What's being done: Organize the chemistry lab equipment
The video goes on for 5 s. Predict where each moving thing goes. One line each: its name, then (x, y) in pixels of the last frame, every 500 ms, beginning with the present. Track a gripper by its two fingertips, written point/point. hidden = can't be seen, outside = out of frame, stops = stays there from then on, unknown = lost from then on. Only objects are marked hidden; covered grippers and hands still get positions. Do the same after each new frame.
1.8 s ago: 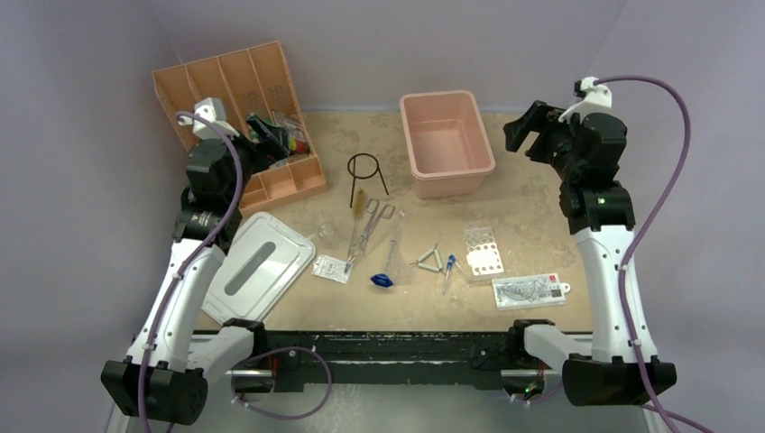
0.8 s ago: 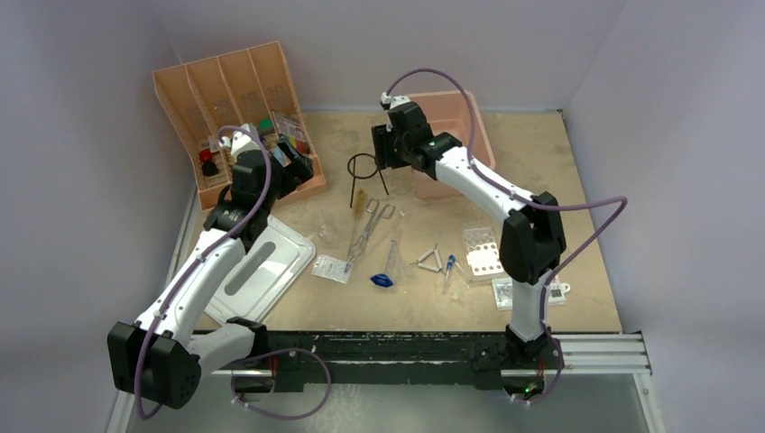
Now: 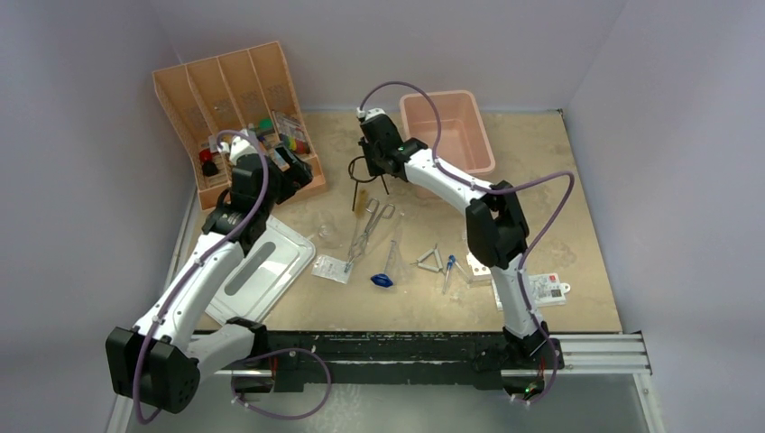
black wire tripod stand: (367, 177) (365, 162) (392, 105) (455, 90) (444, 125) (446, 128) (448, 128) stops
robot's left gripper: (281, 184)/(309, 165) (277, 183)/(305, 164) (275, 185)/(304, 167) (280, 183)/(309, 168) (294, 169)/(322, 154) (297, 169)/(325, 154) (297, 169)/(324, 153) (295, 164)/(323, 149) (291, 162)/(321, 148) (318, 163)/(345, 153) (341, 174)/(367, 169)
robot's right gripper: (374, 167)/(377, 166) (374, 155)/(376, 154) (392, 87)/(395, 86) (474, 85)/(477, 85) (459, 122)/(462, 122) (464, 123)/(466, 123) (468, 127)/(470, 128) (465, 120)/(473, 124) (468, 85)/(484, 92) (440, 131)/(458, 131) (430, 194)/(449, 191)

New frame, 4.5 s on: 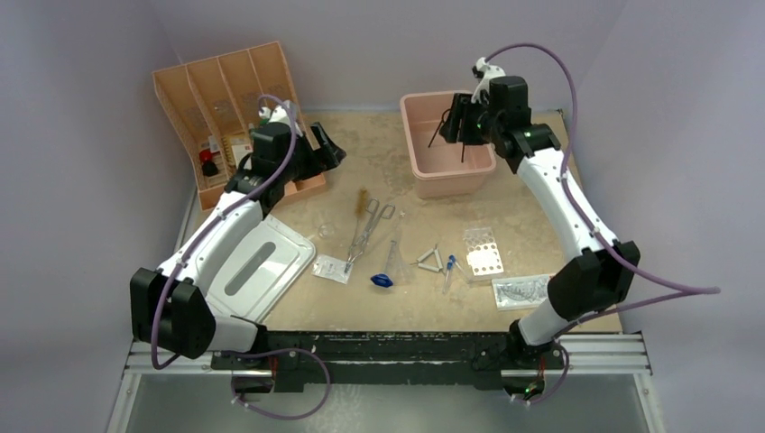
metal crucible tongs: (369, 230) (369, 230) (369, 230) (369, 230) (369, 230) (369, 220) (368, 198) (373, 160) (375, 147) (383, 139) (425, 118)
robot's left gripper: (318, 162)/(344, 153) (341, 174)/(367, 168) (354, 200)/(370, 200) (360, 227)/(368, 228) (364, 230)/(373, 232) (367, 229)/(371, 230) (366, 199)/(371, 200) (374, 154)/(378, 152) (376, 148)/(380, 146) (364, 142)/(383, 131) (344, 132)/(368, 122)
robot's right gripper: (440, 130)/(458, 130) (429, 193)/(448, 191) (434, 209)/(452, 210) (435, 211)/(449, 213) (435, 211)/(448, 213) (433, 208)/(446, 210) (411, 201)/(424, 202) (382, 177)/(398, 176) (376, 169)/(382, 170) (376, 166)/(376, 166) (436, 129)/(436, 129)

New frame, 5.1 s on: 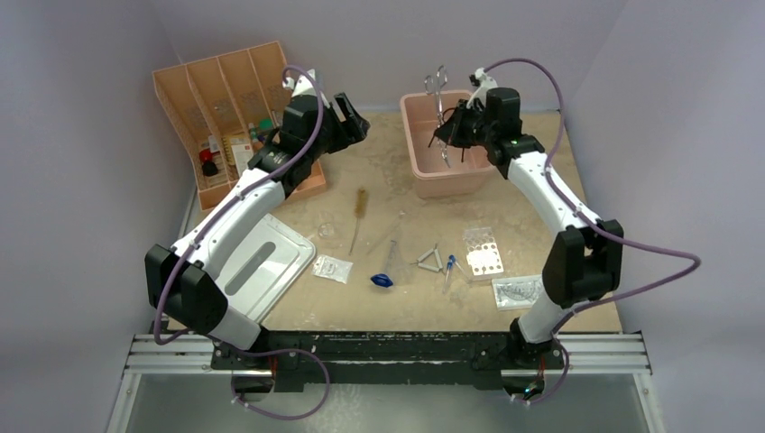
metal crucible tongs: (440, 111) (435, 129) (434, 137) stops
brown test tube brush: (357, 218) (357, 218) (357, 218) (357, 218) (357, 218) (357, 218) (357, 218) (357, 218) (357, 218) (356, 218) (362, 153)
robot's left gripper: (342, 132)/(367, 123) (344, 139)/(368, 130) (345, 144)/(369, 136) (345, 144)/(369, 136) (345, 142)/(369, 134) (344, 143)/(369, 136) (318, 167)/(346, 160) (345, 200)/(360, 199) (352, 220)/(362, 219) (357, 219)/(358, 219) (364, 159)/(366, 159)
robot's right gripper: (436, 133)/(436, 133) (435, 143)/(435, 143) (436, 152)/(436, 152) (429, 153)/(434, 152) (421, 140)/(426, 139) (422, 133)/(438, 133) (408, 131)/(427, 128) (405, 172)/(421, 173) (412, 164)/(427, 167) (414, 162)/(428, 165) (395, 160)/(416, 160)

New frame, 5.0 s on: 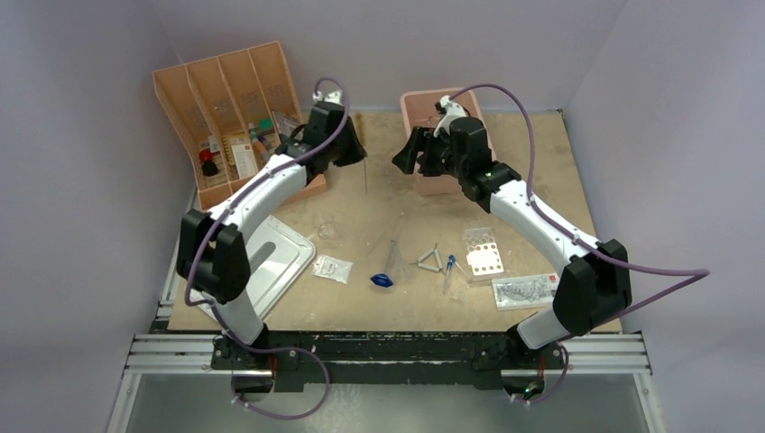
brown test tube brush: (362, 148) (382, 131) (402, 127) (426, 123) (429, 131) (426, 139) stops
robot's left gripper: (365, 155)/(366, 154) (385, 139)/(386, 139) (380, 141)/(391, 135) (369, 145)/(384, 139) (363, 149)/(379, 143) (357, 153)/(375, 147) (356, 151)/(374, 146) (351, 180)/(370, 176) (322, 174)/(344, 169) (316, 186)/(337, 180) (312, 183)/(334, 177)
robot's right gripper: (393, 160)/(415, 160) (379, 162)/(390, 162) (385, 156)/(385, 156) (434, 140)/(434, 140) (428, 155)/(428, 155) (424, 158)/(428, 158) (424, 144)/(434, 145) (418, 149)/(433, 152) (387, 207)/(406, 211) (385, 237)/(398, 240) (384, 242)/(393, 244)

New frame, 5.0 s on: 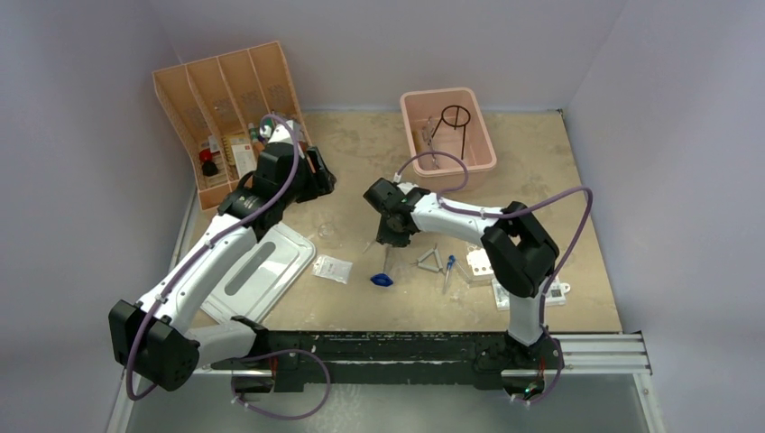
graduated cylinder with blue base: (386, 264) (383, 262) (395, 227) (432, 156) (445, 130) (438, 143) (434, 151) stops
thin clear glass rod: (381, 232) (372, 230) (369, 225) (369, 224) (373, 224) (377, 224) (381, 226) (386, 229) (391, 236) (395, 241) (396, 242)
robot's left gripper: (312, 183)/(334, 178) (312, 185)/(334, 180) (317, 182)/(337, 175) (330, 162)/(349, 156) (337, 154)/(357, 148) (339, 147)/(360, 141) (340, 148)/(361, 143) (339, 151)/(361, 147) (337, 153)/(360, 149) (353, 159)/(375, 159) (377, 210)/(389, 218)
robot's right gripper: (384, 242)/(392, 244) (382, 244)/(388, 245) (377, 211)/(383, 212) (425, 125)/(432, 126) (446, 93)/(452, 93) (426, 130)/(431, 130) (424, 137)/(429, 137) (420, 142)/(426, 142) (418, 139)/(431, 139) (429, 100)/(444, 102) (444, 138)/(459, 142)

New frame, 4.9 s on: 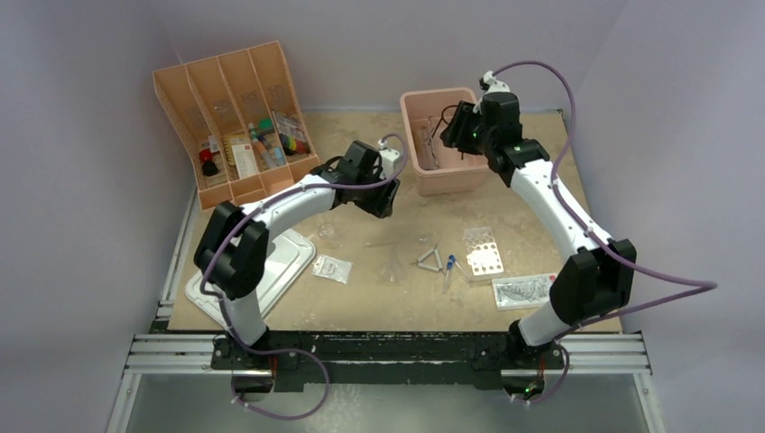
thin clear glass rod: (396, 242) (396, 242) (396, 240) (395, 237) (394, 234) (394, 233) (396, 230) (396, 230) (387, 195) (404, 149) (411, 136)
robot's left gripper: (378, 205)/(391, 213) (379, 229)/(387, 237) (382, 234)/(388, 243) (382, 235)/(385, 241) (382, 236)/(384, 239) (385, 231)/(389, 236) (390, 226)/(393, 230) (390, 229)/(391, 230) (381, 192)/(383, 194) (404, 146)/(406, 147) (407, 145)/(409, 145)
robot's right gripper: (442, 135)/(457, 138) (444, 151)/(459, 156) (444, 152)/(459, 156) (445, 152)/(459, 157) (445, 152)/(459, 157) (445, 151)/(460, 156) (448, 151)/(463, 156) (451, 149)/(466, 154) (442, 146)/(456, 150) (417, 139)/(434, 139) (411, 129)/(424, 129)

